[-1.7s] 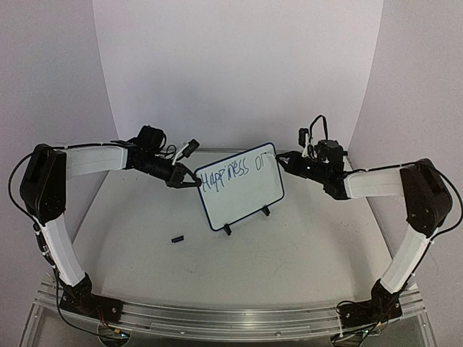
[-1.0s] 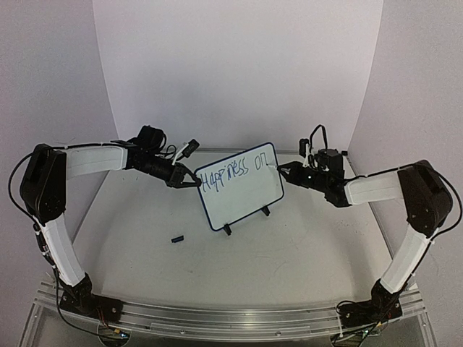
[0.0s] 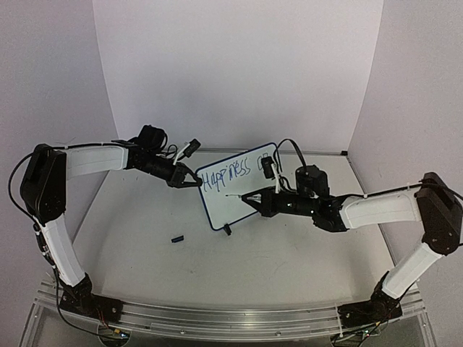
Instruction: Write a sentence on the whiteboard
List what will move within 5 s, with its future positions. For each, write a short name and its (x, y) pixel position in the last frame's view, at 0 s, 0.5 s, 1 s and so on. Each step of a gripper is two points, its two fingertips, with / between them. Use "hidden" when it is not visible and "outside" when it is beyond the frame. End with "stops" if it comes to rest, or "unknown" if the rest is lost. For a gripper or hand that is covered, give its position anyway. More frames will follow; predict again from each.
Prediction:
white marker with blue tip: (243, 197) (231, 207) (224, 212) (224, 212) (226, 212) (228, 211) (228, 210) (227, 210) (228, 220) (231, 208) (234, 206)
right gripper: (242, 195)/(241, 199) (229, 205)/(229, 208) (221, 209)/(221, 213) (221, 209)/(221, 213) (223, 210)/(223, 213) (225, 210)/(225, 213) (226, 209)/(226, 212) (224, 208)/(224, 212) (225, 219)/(225, 222) (229, 207)/(228, 210) (231, 204)/(231, 207)

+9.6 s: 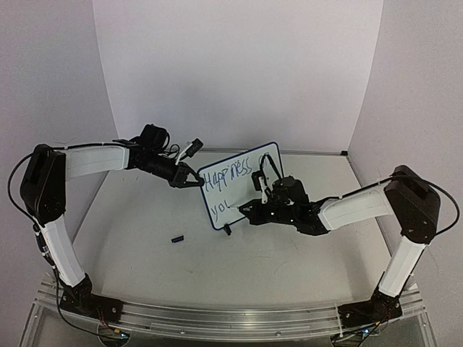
white marker with blue tip: (242, 209) (243, 208) (244, 208) (245, 207) (245, 206) (243, 202) (245, 205) (246, 205) (247, 199) stops
right gripper: (239, 207)/(238, 210) (240, 206)/(239, 210) (241, 206)/(241, 209) (242, 205)/(242, 208) (242, 204)/(242, 207) (241, 199)/(240, 203) (242, 203)/(242, 207) (243, 203)/(243, 206) (244, 197)/(244, 201) stops

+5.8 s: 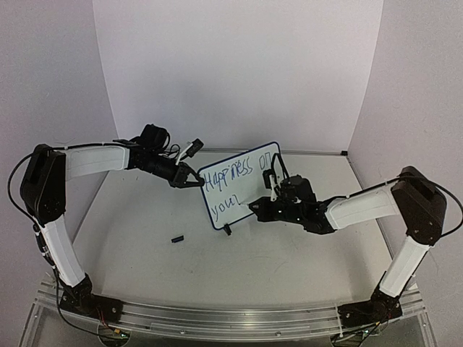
white marker with blue tip: (251, 206) (249, 201) (249, 198) (250, 197) (255, 195) (263, 193) (263, 196) (265, 205) (265, 198) stops
right gripper: (248, 204)/(248, 207) (246, 199)/(246, 202) (246, 195)/(245, 199) (248, 194)/(247, 198) (253, 193)/(253, 196) (261, 191)/(260, 194) (261, 194)/(260, 196) (262, 203)/(262, 207) (263, 195)/(262, 199) (262, 191)/(261, 194) (261, 192)/(261, 196)

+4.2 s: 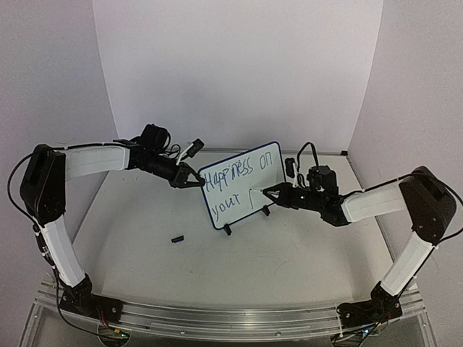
white marker with blue tip: (265, 192) (264, 193) (264, 195) (264, 196) (267, 193) (270, 190) (271, 194) (271, 194) (271, 194) (272, 195) (275, 191)
right gripper: (263, 189)/(262, 193) (262, 191)/(261, 195) (261, 193)/(260, 196) (261, 194)/(260, 197) (264, 191)/(263, 194) (268, 187)/(267, 191) (268, 192)/(267, 195) (268, 191)/(267, 194) (269, 191)/(268, 195) (269, 193)/(268, 196) (273, 189)/(272, 192)

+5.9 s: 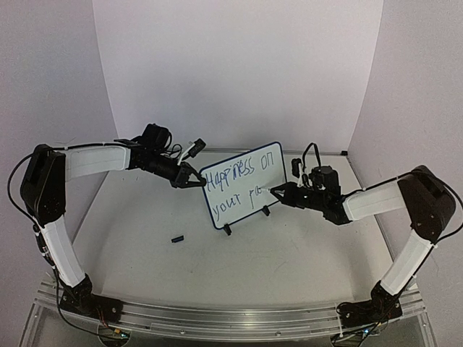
white marker with blue tip: (273, 191) (276, 185) (275, 182) (274, 187) (276, 189) (278, 187) (278, 179) (277, 185) (279, 195) (279, 192) (280, 189)
right gripper: (271, 189)/(270, 192) (273, 182)/(273, 186) (272, 180)/(271, 183) (271, 184)/(271, 187) (274, 186)/(273, 190) (276, 184)/(275, 188) (276, 177)/(275, 180) (275, 182)/(274, 186) (276, 193)/(275, 197) (276, 189)/(276, 193) (277, 187)/(276, 190)

